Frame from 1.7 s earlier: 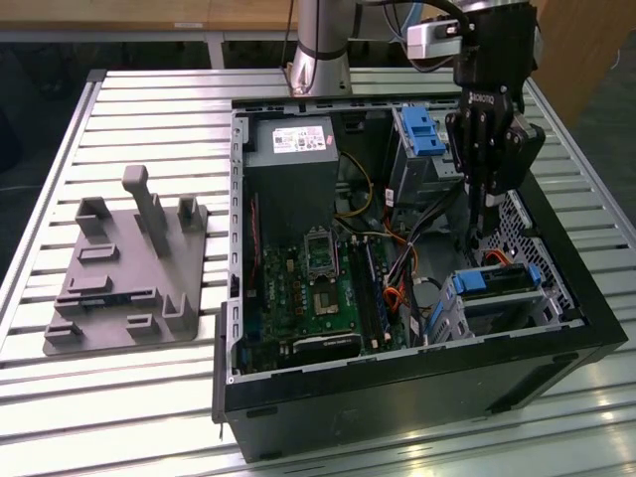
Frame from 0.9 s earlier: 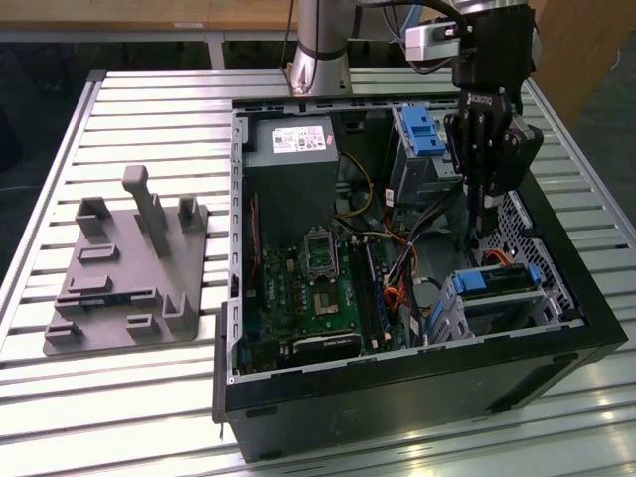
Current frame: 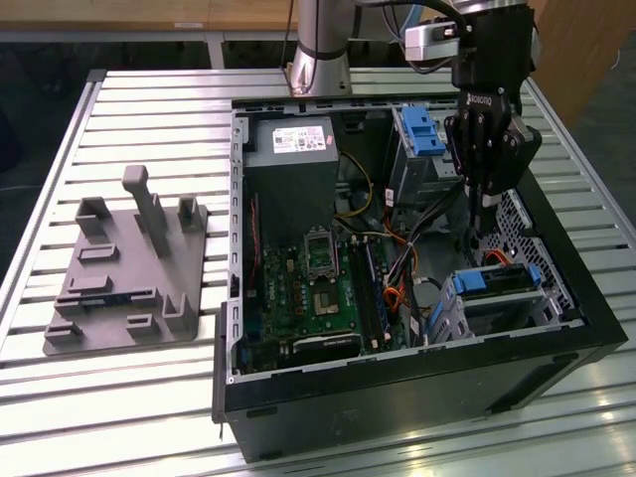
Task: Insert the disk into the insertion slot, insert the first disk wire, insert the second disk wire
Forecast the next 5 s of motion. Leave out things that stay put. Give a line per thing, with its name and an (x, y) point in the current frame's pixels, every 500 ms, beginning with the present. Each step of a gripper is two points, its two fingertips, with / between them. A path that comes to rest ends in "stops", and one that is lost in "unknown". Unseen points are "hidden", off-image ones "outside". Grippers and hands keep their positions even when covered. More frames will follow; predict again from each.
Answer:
gripper: (485, 216)/(491, 219) (485, 216)/(491, 219) (485, 216)/(492, 219) (491, 215)/(497, 218) (495, 214)/(501, 217) (498, 216)/(505, 218) (499, 219)/(506, 221) (496, 218)/(503, 221) (492, 219)/(498, 222) (487, 220)/(492, 223) (481, 221)/(486, 224)

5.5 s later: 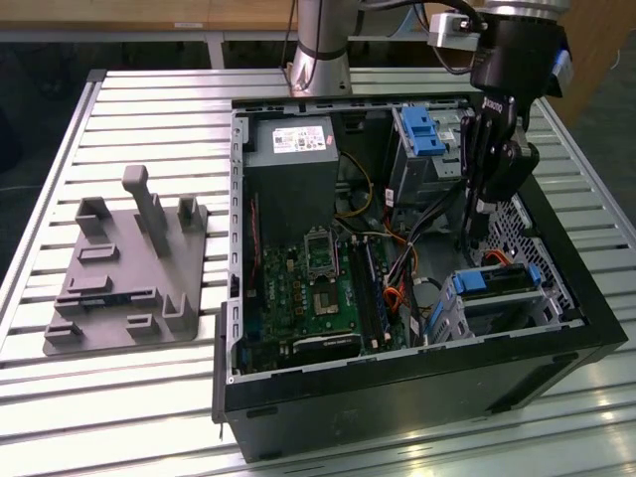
gripper: (478, 220)/(482, 224) (481, 219)/(485, 222) (486, 217)/(491, 221) (482, 212)/(486, 216) (480, 209)/(484, 213) (485, 210)/(490, 214) stops

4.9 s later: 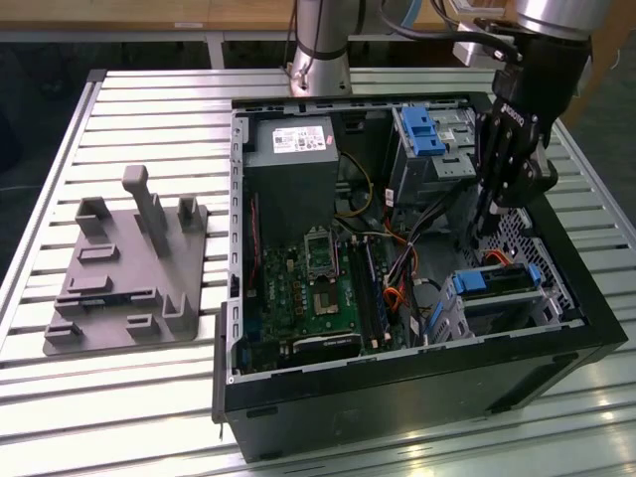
black disk cable: (473, 241) (474, 241) (475, 243) (477, 246) (478, 248) (479, 249) stops
gripper: (488, 212)/(493, 217) (490, 215)/(495, 220) (493, 218)/(497, 224) (495, 222)/(500, 227) (497, 225)/(502, 231) (499, 228)/(504, 233) (500, 229)/(505, 234) (502, 232)/(507, 238) stops

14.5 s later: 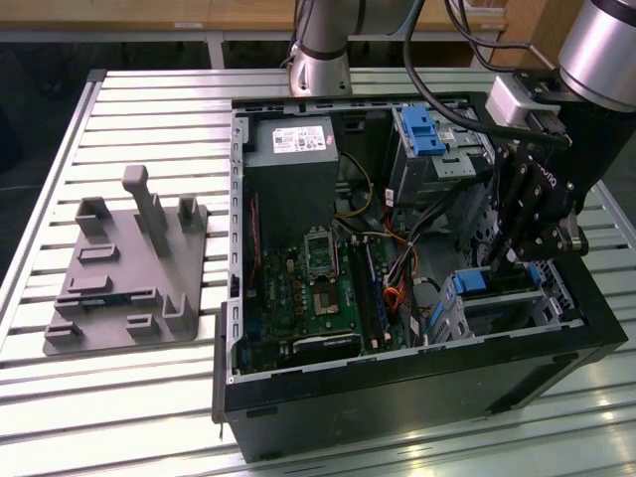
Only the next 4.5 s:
gripper: (508, 241)/(513, 247) (507, 241)/(512, 248) (507, 242)/(512, 248) (507, 243)/(512, 249) (506, 244)/(511, 250) (506, 245)/(511, 251) (503, 240)/(515, 254) (509, 228)/(521, 243) (513, 215)/(526, 231) (517, 211)/(522, 216)

